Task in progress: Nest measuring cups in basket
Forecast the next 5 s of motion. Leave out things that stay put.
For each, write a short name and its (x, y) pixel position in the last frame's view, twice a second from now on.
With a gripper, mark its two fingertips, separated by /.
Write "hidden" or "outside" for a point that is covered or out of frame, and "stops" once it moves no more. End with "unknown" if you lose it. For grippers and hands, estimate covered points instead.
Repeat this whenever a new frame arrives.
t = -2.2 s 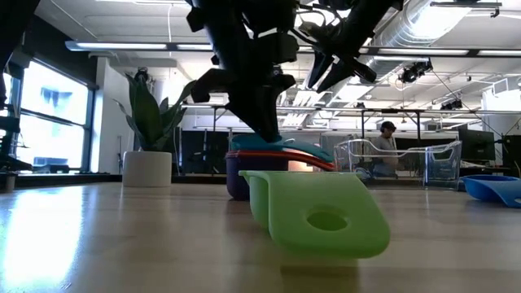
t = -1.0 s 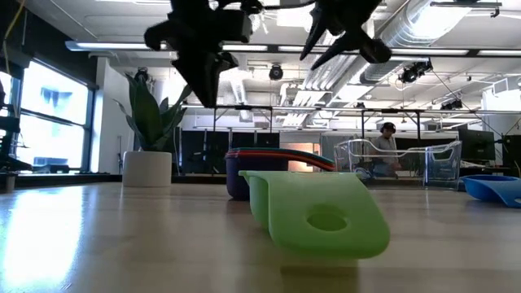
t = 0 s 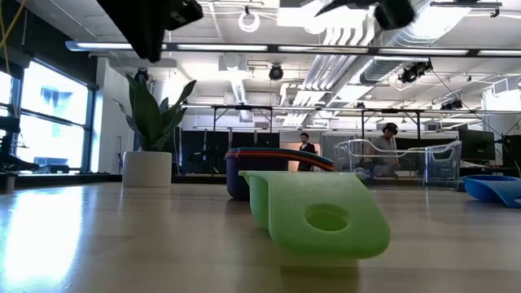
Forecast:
green measuring cup: (313, 212) (313, 212) (313, 212) (278, 214) (260, 208) (287, 148) (295, 104) (284, 93) (269, 86) (270, 84) (271, 106)
robot's left gripper: (154, 63)/(148, 60) (108, 38)/(98, 34) (110, 38)/(100, 34) (111, 38)/(101, 33) (112, 38)/(103, 34) (120, 42)/(112, 38) (130, 27)/(123, 24) (173, 27)/(171, 25) (183, 45)/(182, 44) stops
robot's right gripper: (303, 4)/(312, 18) (332, 53)/(347, 67) (321, 120)/(341, 134) (324, 164)/(346, 179) (329, 189)/(350, 203) (322, 169)/(323, 170) (313, 118)/(313, 119) (289, 109)/(289, 110) (268, 94)/(268, 94) (262, 93)/(262, 93) (262, 116)/(262, 116)

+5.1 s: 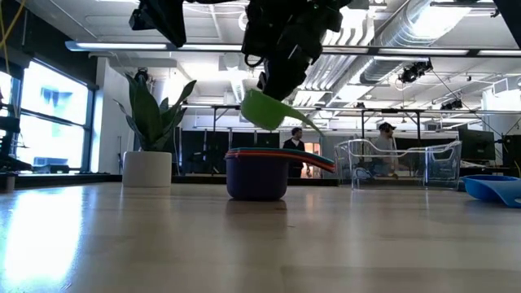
green measuring cup: (271, 111) (272, 118) (272, 125) (271, 136) (267, 152) (265, 157) stops
robot's left gripper: (181, 47)/(183, 44) (182, 47)/(184, 44) (183, 47)/(185, 44) (183, 47)/(185, 44) (183, 47)/(185, 44) (184, 48)/(185, 46) (185, 48)/(185, 46) (174, 51)/(173, 49) (170, 44)/(168, 42) stops
robot's right gripper: (259, 116)/(259, 116) (259, 127)/(259, 127) (258, 129)/(257, 129) (255, 130)/(254, 130) (256, 128)/(252, 129) (281, 101)/(282, 107) (290, 89)/(297, 97) (309, 85)/(322, 92) (359, 133)/(376, 142) (317, 143)/(326, 156) (304, 141)/(318, 165)

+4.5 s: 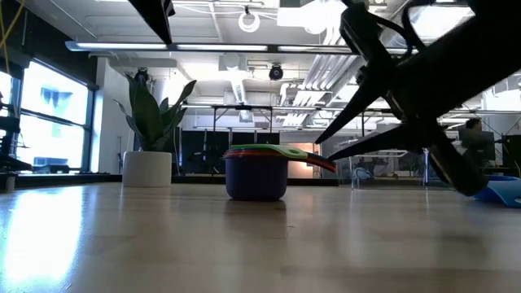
purple measuring cup: (262, 177) (262, 177) (262, 177) (271, 177) (302, 177) (293, 177) stops
red measuring cup: (267, 168) (267, 168) (267, 168) (275, 168) (304, 169) (294, 169) stops
teal measuring cup: (268, 163) (268, 163) (268, 163) (276, 163) (305, 163) (295, 163) stops
green measuring cup: (265, 157) (265, 157) (265, 157) (271, 157) (294, 154) (288, 141) (281, 114) (298, 105) (307, 109) (306, 112) (301, 116)
robot's left gripper: (170, 44)/(169, 43) (170, 44)/(169, 43) (170, 44)/(169, 43) (170, 44)/(168, 43) (170, 44)/(168, 43) (170, 44)/(168, 43) (170, 44)/(168, 43) (170, 44)/(169, 43) (179, 46)/(180, 44) (184, 49)/(185, 48) (185, 50)/(185, 48)
robot's right gripper: (317, 143)/(326, 156) (304, 141)/(318, 165) (291, 148)/(305, 171) (283, 148)/(294, 166) (280, 144)/(281, 144) (275, 131)/(275, 132) (275, 96)/(275, 96) (325, 92)/(326, 92) (328, 91)/(328, 91) (325, 95)/(325, 96) (315, 98)/(315, 98)

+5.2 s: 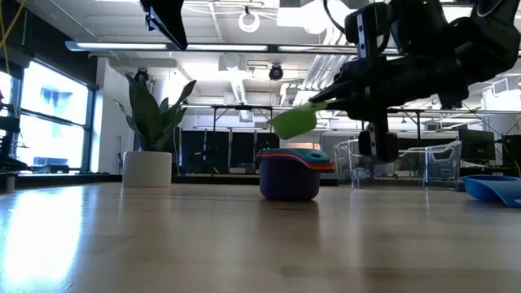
green measuring cup: (296, 121) (293, 131) (293, 134) (294, 139) (296, 143) (296, 143) (294, 149) (292, 157) stops
robot's right gripper: (311, 104)/(311, 105) (311, 113)/(311, 114) (311, 116)/(311, 116) (305, 126)/(305, 126) (306, 119)/(309, 133) (314, 119)/(318, 133) (326, 119)/(332, 132) (322, 112)/(327, 123) (382, 126)/(390, 134) (442, 111)/(452, 114) (471, 153)/(482, 155)

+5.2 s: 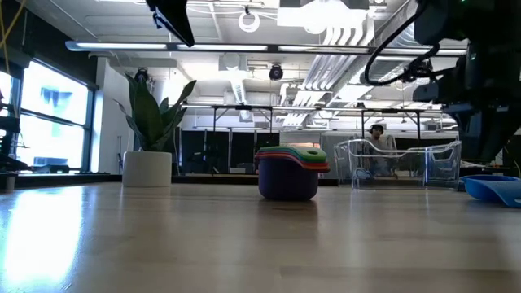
blue measuring cup: (497, 190) (497, 190) (455, 170) (406, 146) (322, 100) (288, 117) (295, 132) (295, 141) (295, 149) stops
robot's left gripper: (192, 47)/(193, 45) (192, 47)/(193, 45) (192, 47)/(193, 45) (187, 49)/(187, 47) (179, 50)/(179, 49) stops
robot's right gripper: (472, 161)/(483, 162) (467, 181)/(477, 180) (470, 189)/(471, 189) (385, 130)/(386, 130) (311, 89)/(311, 89) (274, 105)/(274, 105) (282, 120)/(282, 120) (277, 129)/(282, 131) (262, 106)/(271, 110) (254, 112)/(265, 118) (262, 138)/(274, 143)

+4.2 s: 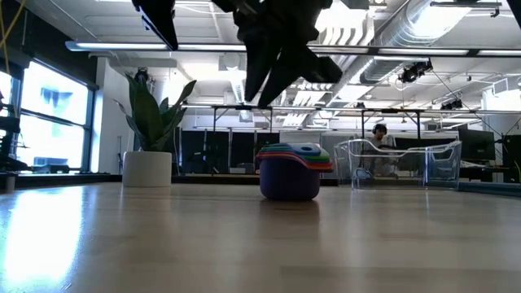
yellow measuring cup: hidden hidden hidden hidden hidden hidden hidden hidden hidden (503, 134) (436, 112)
robot's right gripper: (251, 101)/(261, 107) (259, 120)/(270, 126) (274, 142)/(286, 146) (284, 114)/(295, 117) (383, 92)/(390, 92) (491, 106)/(499, 106) outside outside outside outside (428, 112)/(428, 112)

